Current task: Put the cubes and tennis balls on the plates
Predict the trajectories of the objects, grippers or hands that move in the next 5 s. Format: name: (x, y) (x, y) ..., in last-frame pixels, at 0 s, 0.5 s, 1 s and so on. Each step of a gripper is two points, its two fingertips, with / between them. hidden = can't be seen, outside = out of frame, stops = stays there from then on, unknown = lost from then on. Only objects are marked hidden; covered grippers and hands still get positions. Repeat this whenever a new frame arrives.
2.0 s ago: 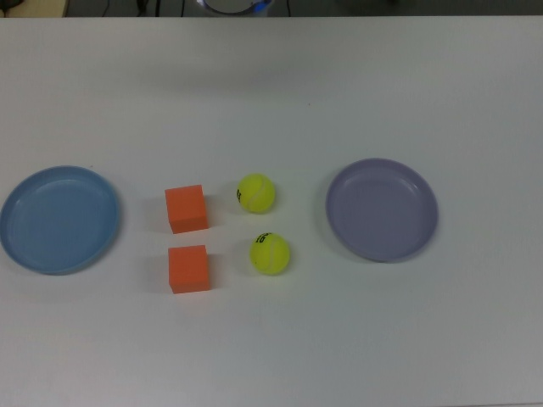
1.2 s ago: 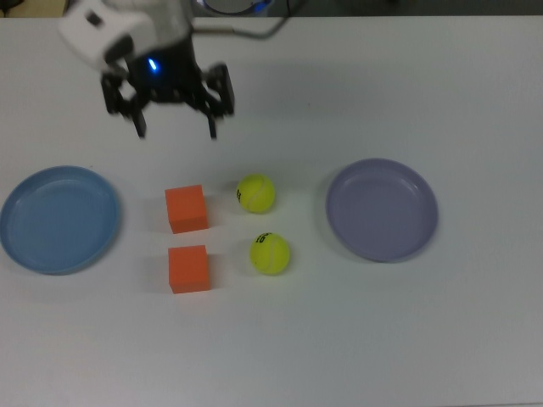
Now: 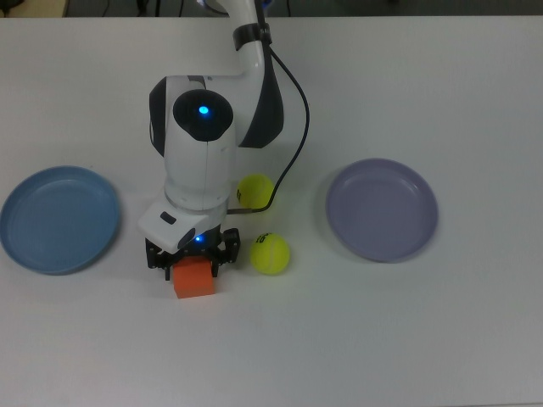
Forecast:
orange cube: (193, 276) (187, 282) (85, 259) (70, 237) (73, 222) (77, 214) stops
orange cube: hidden hidden (187, 209) (187, 209) (187, 209) (187, 209) (187, 209) (148, 215) (28, 203) (17, 200) (30, 208)
gripper: (161, 274)/(205, 272) (159, 279)/(195, 278) (59, 251)/(99, 258) (46, 215)/(90, 226) (68, 174)/(128, 187) (157, 178)/(211, 181) (150, 202)/(198, 204) (120, 204)/(158, 210) outside/(37, 197) outside/(32, 191) outside/(44, 192)

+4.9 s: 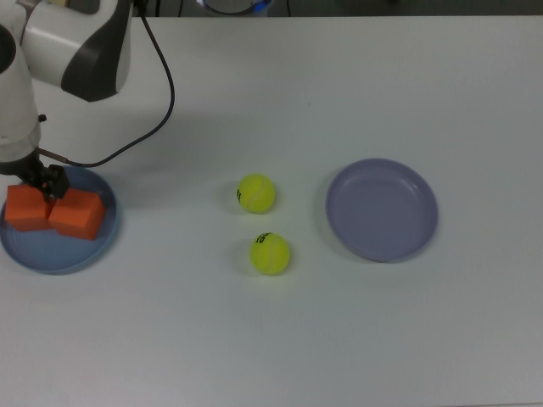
yellow tennis ball: (270, 254) (270, 254) (270, 254) (270, 254) (272, 255) (321, 237) (359, 203) (396, 202) (417, 202) stops
yellow tennis ball: (256, 193) (256, 193) hidden (256, 193) (256, 193) (256, 193) (256, 193) (256, 193) (256, 193) (257, 195) (275, 198)
gripper: outside/(42, 192) (73, 190)/(133, 203) (213, 219)/(267, 218) (240, 255)/(290, 249) (243, 262)/(281, 258) (298, 243)/(334, 238) (327, 198)/(374, 195) (283, 172)/(334, 175) (216, 172)/(264, 177) (225, 187)/(265, 188) (247, 196)/(282, 197)

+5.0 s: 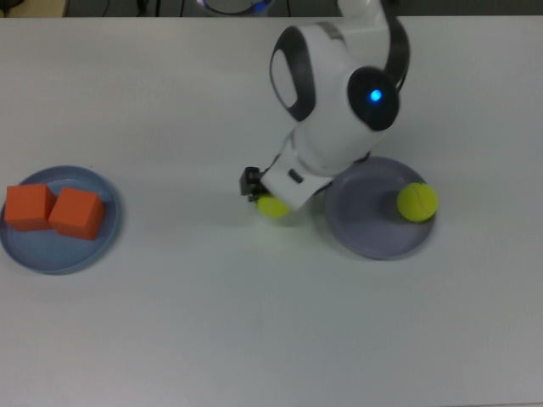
yellow tennis ball: (275, 198) (347, 199) (360, 215) (354, 224) stops
gripper: (247, 196)/(282, 197) (320, 191)/(358, 187) (321, 189)/(369, 185) (215, 153)/(278, 162) (112, 54)/(176, 70) (82, 22)/(145, 41) outside outside outside outside outside

